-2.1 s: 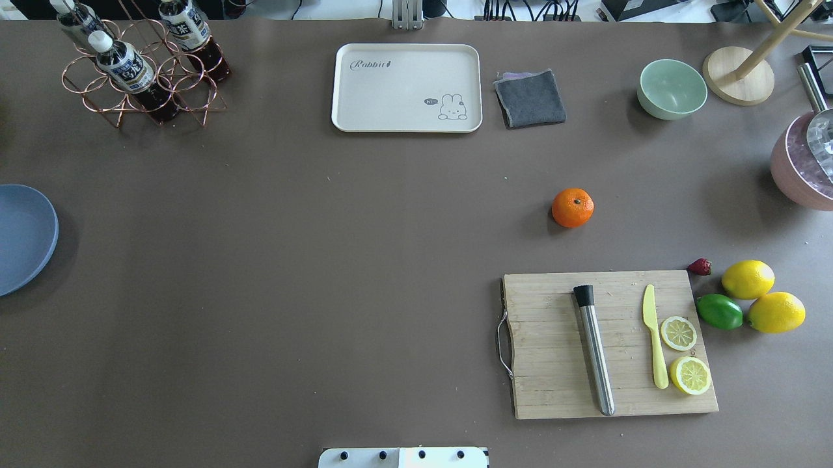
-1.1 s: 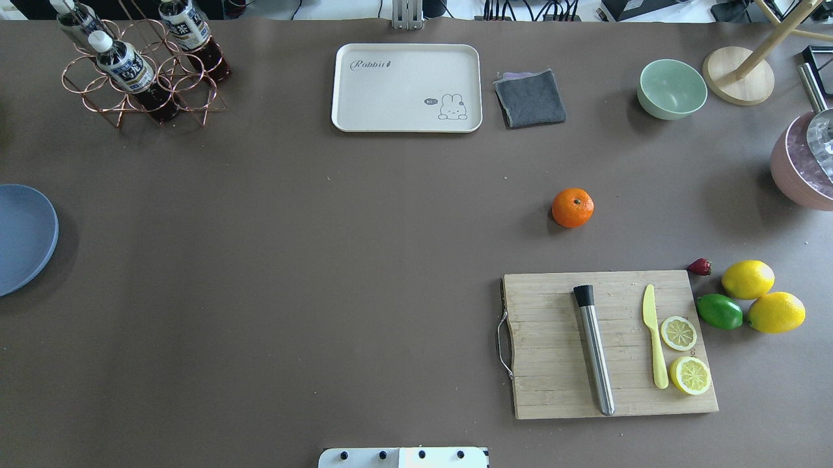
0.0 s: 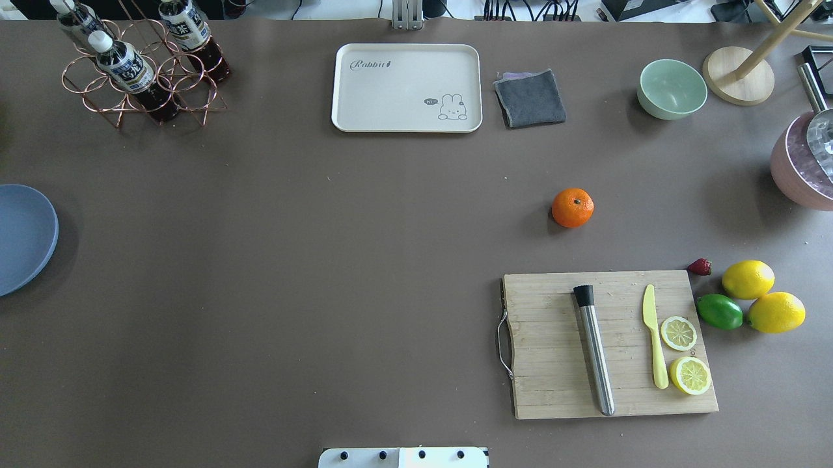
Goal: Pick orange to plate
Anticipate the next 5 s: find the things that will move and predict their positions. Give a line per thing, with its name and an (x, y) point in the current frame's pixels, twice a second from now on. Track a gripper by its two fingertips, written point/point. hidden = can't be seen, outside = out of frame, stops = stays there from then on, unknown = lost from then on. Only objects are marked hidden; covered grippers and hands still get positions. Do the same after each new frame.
blue plate: (0, 242) (0, 242) (0, 242) (0, 242) (0, 242) (0, 242) (0, 241) (0, 262) (21, 228) (122, 185) (278, 199)
robot's left gripper: outside outside outside outside outside outside outside outside outside (60, 192)/(61, 191) (227, 210)/(229, 210)
robot's right gripper: outside outside (755, 171)/(802, 163) (693, 179)/(741, 168) (674, 184)/(722, 172) stops

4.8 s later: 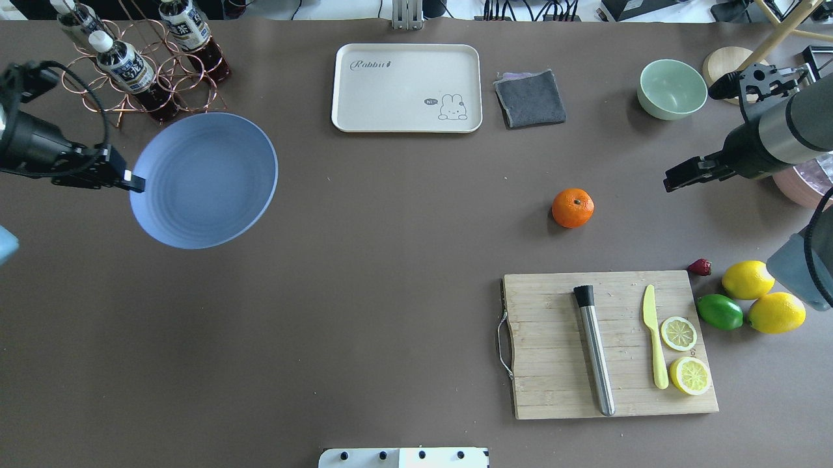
blue plate: (204, 181) (351, 218) (397, 234) stops
robot's left gripper: (140, 194)/(141, 194) (292, 229)/(294, 228) (341, 247)/(343, 247) (333, 247)/(352, 244) (247, 188)/(289, 182) (110, 150)/(152, 154) (14, 157)/(54, 164) outside/(30, 185) outside/(26, 191) stops
robot's right gripper: (668, 186)/(718, 175) (666, 186)/(716, 177) (665, 187)/(714, 178) (660, 189)/(710, 180) (629, 182)/(678, 177) (589, 179)/(637, 176) (562, 188)/(608, 186) (555, 203)/(601, 200) (553, 210)/(598, 206) (550, 211)/(591, 208) (529, 206)/(565, 204)

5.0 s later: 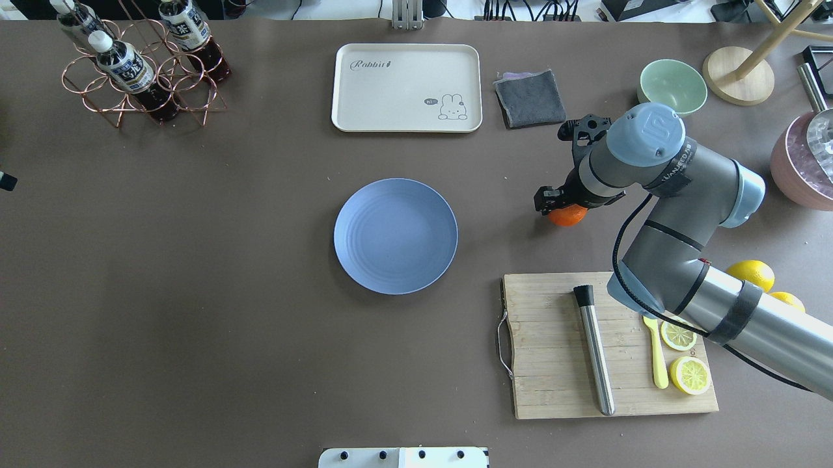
orange: (566, 207) (470, 212) (399, 223) (392, 231) stops
robot's left gripper: outside/(25, 193) outside/(21, 199) outside/(17, 203) outside/(17, 204) outside/(12, 210) outside outside outside stops
robot's right gripper: (525, 205)/(561, 204) (423, 204)/(459, 212) (384, 217)/(420, 227) (379, 226)/(414, 235) (376, 199)/(422, 211) (434, 163)/(485, 168) (564, 149)/(616, 143) (751, 149)/(806, 139) outside outside outside

